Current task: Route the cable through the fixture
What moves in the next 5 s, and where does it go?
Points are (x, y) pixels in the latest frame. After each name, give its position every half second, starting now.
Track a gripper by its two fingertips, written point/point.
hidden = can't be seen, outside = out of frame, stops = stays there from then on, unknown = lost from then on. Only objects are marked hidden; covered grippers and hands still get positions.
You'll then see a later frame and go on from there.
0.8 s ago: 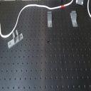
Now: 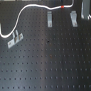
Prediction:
robot gripper: outside (75, 10)/(76, 10) (73, 12)/(74, 12) (72, 12)/(74, 12) (72, 12)/(73, 12) (72, 13)/(73, 13) (72, 15)/(73, 15) (71, 15)/(72, 15) (71, 15)/(72, 15) (70, 15)/(71, 16) (69, 16)/(71, 16)

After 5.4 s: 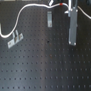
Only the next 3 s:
robot gripper: (69, 16)/(70, 17) (69, 20)/(70, 20) (68, 22)/(70, 22) (68, 22)/(69, 23) (66, 22)/(68, 22) (65, 20)/(66, 21) (63, 19)/(65, 20)

